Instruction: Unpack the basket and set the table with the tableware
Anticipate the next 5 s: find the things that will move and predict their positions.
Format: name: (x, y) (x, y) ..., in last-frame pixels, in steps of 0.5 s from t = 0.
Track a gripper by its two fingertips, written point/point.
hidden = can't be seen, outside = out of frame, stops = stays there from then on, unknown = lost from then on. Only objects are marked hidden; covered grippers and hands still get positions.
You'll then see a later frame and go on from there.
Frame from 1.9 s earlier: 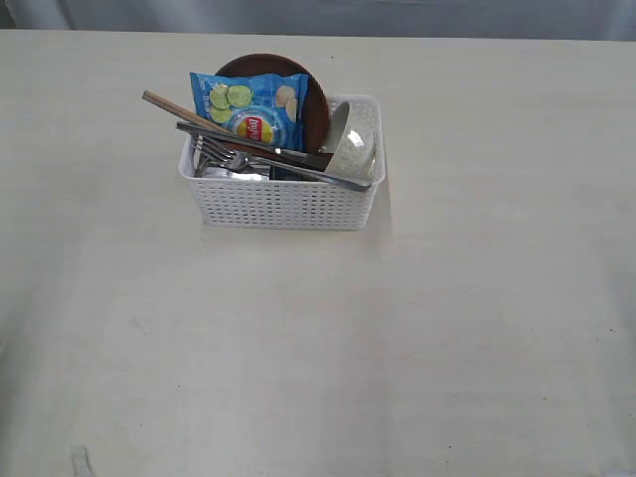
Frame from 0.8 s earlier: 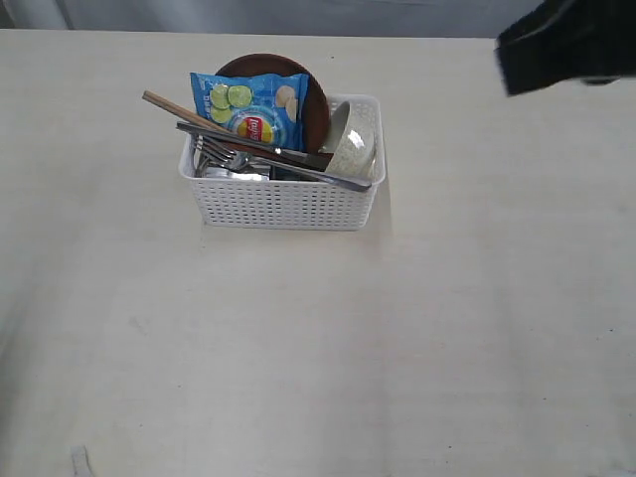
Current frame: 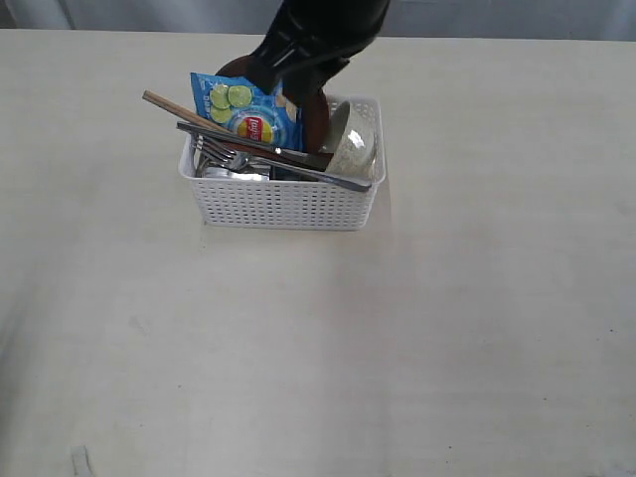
metal fork: (278, 167) (278, 167) (278, 167) (278, 166) (278, 120) (183, 185) (142, 251) (156, 267) (163, 271) (171, 275) (171, 275)
robot's right gripper: (289, 99)/(302, 88) (258, 142)/(275, 123) (260, 162)/(275, 143) (265, 181)/(276, 165) (265, 137)/(267, 134) (168, 160)/(171, 158) (85, 272)/(91, 271) (165, 256)/(169, 256) (165, 264)/(169, 265) (148, 255)/(189, 257) (150, 201)/(192, 190)

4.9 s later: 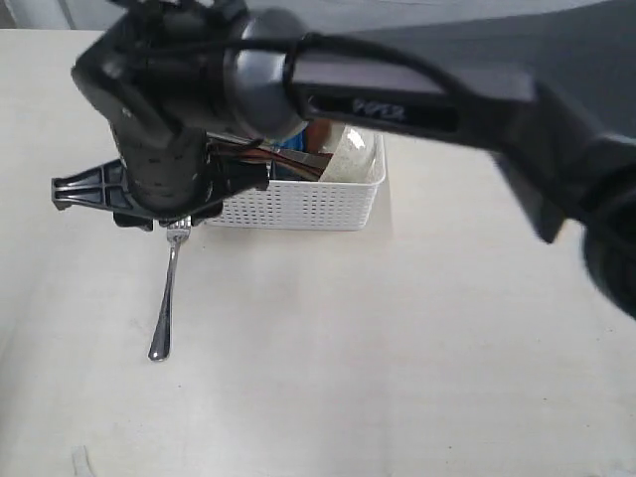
metal table knife: (254, 144) (254, 144) (254, 144) (254, 144) (254, 143) (253, 141) (252, 139) (234, 93) (205, 131) (174, 213) (151, 248)
robot's right gripper: (149, 221)/(196, 214) (270, 89)/(271, 89) (288, 111)/(297, 100) (275, 139)/(287, 115) (265, 158)/(279, 127) (256, 157)/(265, 137) (257, 147)/(261, 138) (234, 88)/(239, 77) (196, 129)/(198, 116) (164, 238)/(155, 226) (161, 254)/(147, 247)

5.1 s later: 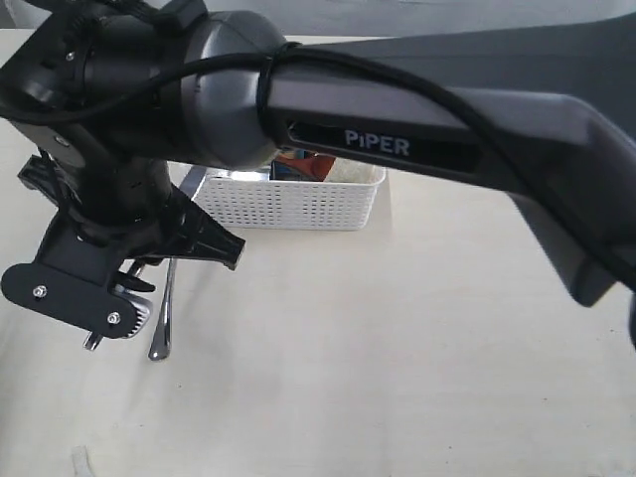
metal table knife: (147, 253) (132, 269) (122, 285) (135, 270) (139, 266) (145, 265) (144, 265) (144, 265) (143, 265) (139, 265) (134, 263)
robot's right gripper: (157, 254)/(143, 249) (127, 272)/(112, 270) (126, 290)/(112, 289) (133, 272)/(120, 270) (141, 265)/(128, 262) (150, 267)/(114, 258) (130, 250)/(123, 244) (156, 265)/(156, 265) (149, 259)/(149, 259) (152, 259)/(152, 259) (150, 222)/(150, 222)

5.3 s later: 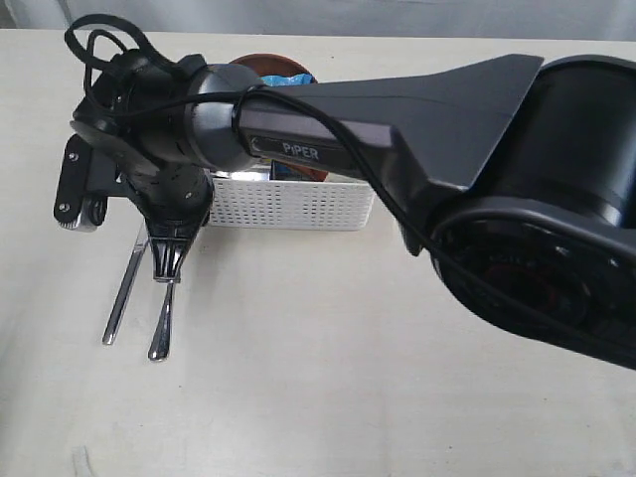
dark wooden spoon: (272, 157) (272, 157) (272, 157) (274, 157) (276, 157) (277, 157) (279, 161) (283, 166) stops
blue bag of chips: (253, 119) (253, 119) (253, 119) (255, 119) (257, 119) (258, 119) (263, 123) (271, 128) stops
white plastic basket: (284, 167) (284, 167) (284, 167) (287, 167) (289, 167) (290, 167) (293, 172) (296, 178) stops
robot's right gripper: (192, 223)/(192, 223) (199, 251)/(199, 251) (191, 251)/(191, 251) (192, 259)/(192, 259) (195, 275)/(195, 275) (193, 284)/(193, 284) (188, 292)/(188, 292) (168, 251)/(168, 251) (204, 325)/(204, 325) (197, 320)/(197, 320) (182, 323)/(182, 323)

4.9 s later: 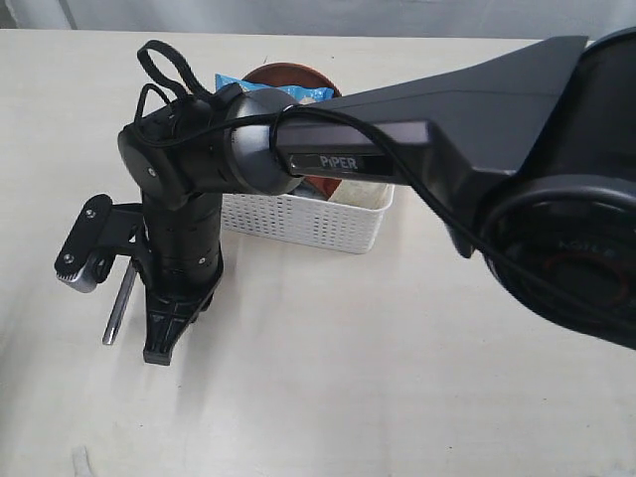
pair of wooden chopsticks: (243, 133) (243, 133) (243, 133) (243, 133) (243, 133) (243, 133) (243, 133) (243, 133) (249, 133) (256, 133) (267, 76)
dark wooden spoon: (284, 167) (284, 167) (284, 167) (284, 167) (284, 167) (284, 167) (284, 167) (284, 167) (286, 163) (288, 158) (294, 97)
robot's right gripper: (186, 322)/(186, 322) (178, 324)/(178, 324) (166, 286)/(166, 286) (252, 106)/(252, 106) (324, 67)/(324, 67) (291, 107)/(291, 107) (233, 138)/(244, 122) (233, 162)/(261, 129) (223, 156)/(254, 124) (245, 141)/(256, 129) (227, 60)/(240, 47)

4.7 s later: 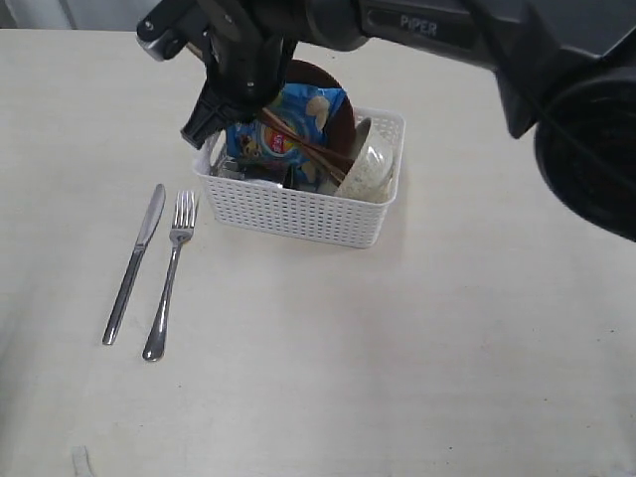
pair of wooden chopsticks: (265, 115) (269, 49) (385, 27) (544, 95) (587, 207) (556, 222) (552, 222) stops
dark wooden spoon: (293, 134) (295, 72) (403, 33) (556, 100) (598, 219) (588, 242) (584, 237) stops
blue bag of chips: (280, 132) (277, 128) (276, 126) (276, 126) (276, 126) (276, 126) (276, 126) (276, 126) (276, 119) (273, 88) (402, 31)
robot's right gripper: (240, 114)/(252, 101) (218, 22)/(232, 8) outside (508, 17)/(527, 11) (560, 168)/(578, 169) (530, 183)/(573, 183) (505, 63)/(555, 66) (285, 70)/(324, 38) (265, 108)/(294, 72) (279, 71)/(280, 71) outside

